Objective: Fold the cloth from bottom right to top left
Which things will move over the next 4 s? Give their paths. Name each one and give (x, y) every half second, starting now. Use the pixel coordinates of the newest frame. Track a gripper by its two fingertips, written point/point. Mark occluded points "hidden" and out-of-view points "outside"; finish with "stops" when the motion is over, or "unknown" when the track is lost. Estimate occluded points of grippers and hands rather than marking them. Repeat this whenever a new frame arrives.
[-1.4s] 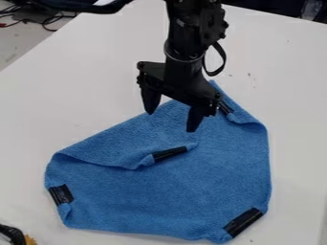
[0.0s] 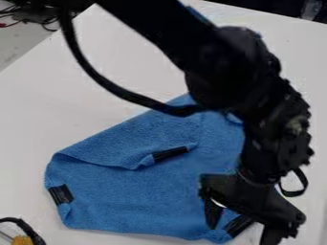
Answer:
blue cloth with black tape: (172, 171) (173, 172) (173, 173) (174, 174) (164, 169) (153, 163) (152, 161) (151, 159) (150, 158)
black robot gripper: (212, 229)/(264, 243) (222, 228)/(260, 239) (232, 227)/(257, 233) (243, 225)/(254, 227) (233, 200)/(240, 200) (216, 172)/(224, 172) (194, 156)/(210, 160) (173, 140)/(195, 148) (159, 130)/(186, 141)

